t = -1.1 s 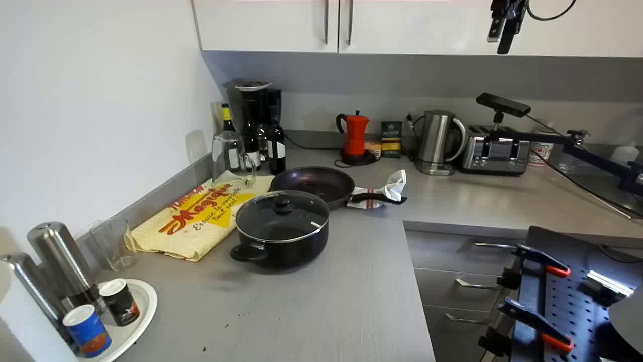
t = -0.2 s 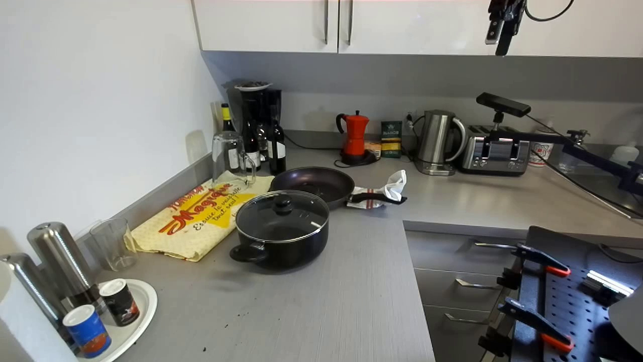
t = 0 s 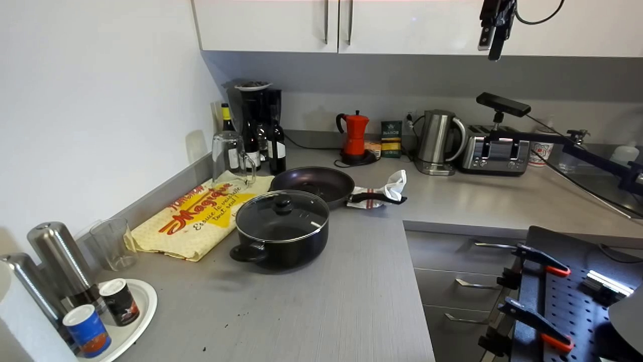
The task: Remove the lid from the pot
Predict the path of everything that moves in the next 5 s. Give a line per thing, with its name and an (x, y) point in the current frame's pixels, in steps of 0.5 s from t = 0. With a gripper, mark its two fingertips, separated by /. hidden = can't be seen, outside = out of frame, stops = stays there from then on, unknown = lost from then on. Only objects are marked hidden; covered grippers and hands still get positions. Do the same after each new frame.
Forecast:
gripper: (493, 61)/(483, 52) (456, 75)/(446, 72) (411, 92)/(402, 94) (375, 113)/(365, 119) (345, 131)/(335, 141) (325, 158)/(315, 171) (310, 177)/(301, 193) (301, 180)/(290, 195) (298, 190)/(287, 205) (294, 194)/(283, 210) (291, 199)/(284, 208)

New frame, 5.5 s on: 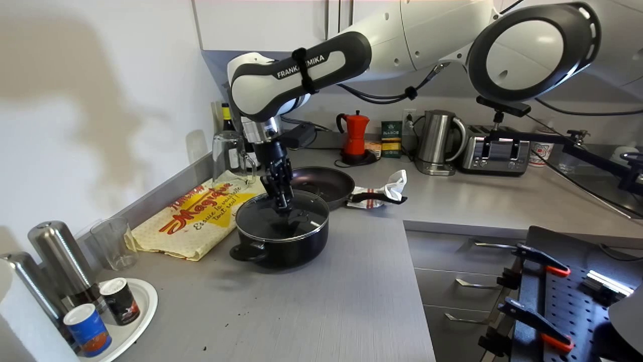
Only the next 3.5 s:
glass pot lid: (282, 216) (288, 209) (293, 203) (303, 207) (331, 258) (357, 307) (364, 324) (367, 338)
gripper: (290, 199)/(284, 207) (285, 187)/(279, 195) (289, 171)/(283, 179) (308, 182)/(303, 191) (332, 230)/(327, 242) (367, 282)/(364, 300) (373, 296)/(370, 316) (373, 288)/(367, 321)

